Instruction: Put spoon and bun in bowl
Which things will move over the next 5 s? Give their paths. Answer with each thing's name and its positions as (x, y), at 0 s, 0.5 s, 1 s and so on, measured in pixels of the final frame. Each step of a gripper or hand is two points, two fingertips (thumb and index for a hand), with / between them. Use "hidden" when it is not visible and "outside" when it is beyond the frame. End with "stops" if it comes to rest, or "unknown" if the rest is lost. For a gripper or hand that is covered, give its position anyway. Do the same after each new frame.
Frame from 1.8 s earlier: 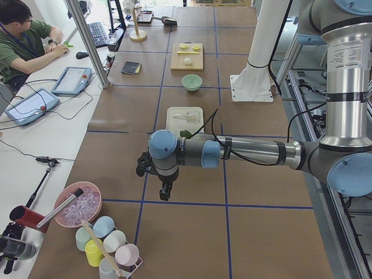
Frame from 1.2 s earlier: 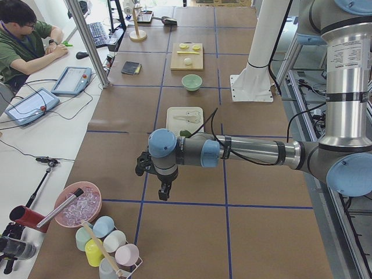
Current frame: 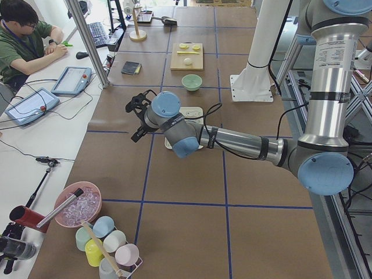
white spoon: (186, 117) (186, 117) (186, 117) (186, 117) (186, 117) (186, 117) (186, 112) (185, 101) (185, 90) (186, 86) (187, 85)
hand on the right: (62, 45)/(67, 48) (58, 43)/(63, 46) (53, 41)/(59, 43) (49, 38)/(55, 41) (49, 38)/(55, 40) (49, 37)/(55, 39) (50, 37)/(55, 39) (51, 37)/(57, 39) stops
robot's left gripper: (137, 137)/(151, 124) (154, 117)/(163, 104) (166, 115)/(173, 104) (176, 120)/(179, 109) (180, 121)/(183, 111) (182, 122)/(184, 112) (182, 120)/(183, 116) (182, 115)/(182, 113) (181, 98)/(181, 96) (187, 84)/(186, 82) (189, 84)/(188, 81)

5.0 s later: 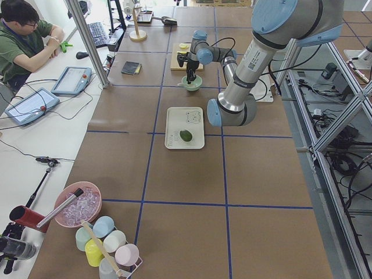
white round bun: hidden hidden hidden hidden (188, 61) (188, 61) (188, 61) (188, 61) (188, 61) (191, 68) (194, 75)
hand (with wristwatch) on the left: (49, 56)/(52, 58) (49, 56)/(52, 58) (49, 56)/(52, 58) (49, 56)/(52, 58) (49, 56)/(52, 58) (49, 56)/(52, 58) (49, 56)/(52, 58) (47, 55)/(50, 58) (44, 55)/(47, 58) (42, 57)/(43, 60) (40, 59)/(40, 62)
hand on the right: (53, 37)/(59, 39) (53, 37)/(59, 39) (53, 37)/(59, 39) (53, 37)/(59, 39) (53, 37)/(59, 39) (53, 37)/(59, 39) (53, 37)/(59, 39) (52, 40)/(57, 44) (50, 44)/(55, 51) (46, 51)/(51, 56) (42, 58)/(47, 60)
robot's left gripper: (189, 84)/(188, 81) (189, 86)/(189, 78) (173, 89)/(179, 80) (155, 113)/(162, 101) (146, 157)/(155, 142) (152, 189)/(160, 170) (158, 199)/(165, 179) (161, 206)/(167, 186) stops
robot's right gripper: (178, 6)/(175, 2) (177, 5)/(175, 1) (176, 10)/(173, 6) (176, 17)/(174, 13) (174, 28)/(171, 24) (175, 40)/(172, 35) (182, 54)/(180, 48) (186, 62)/(184, 56) (188, 62)/(187, 60) (187, 62)/(186, 61) (189, 70)/(189, 70)

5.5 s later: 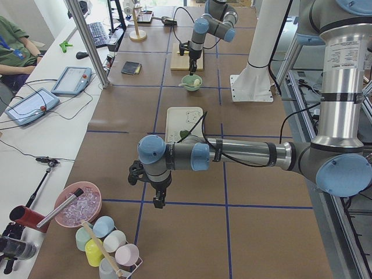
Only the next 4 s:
robot's left gripper: (163, 204)/(168, 183) (163, 203)/(168, 182) (163, 202)/(168, 181) (162, 201)/(167, 180) (160, 198)/(166, 178) (160, 196)/(166, 176) (160, 193)/(166, 173) stops
robot's right gripper: (191, 75)/(190, 71) (186, 71)/(184, 63) (184, 69)/(182, 60) (182, 66)/(180, 58) (168, 42)/(166, 35) (169, 17)/(165, 11) (178, 8)/(176, 3) (186, 7)/(185, 2) (189, 6)/(189, 2)

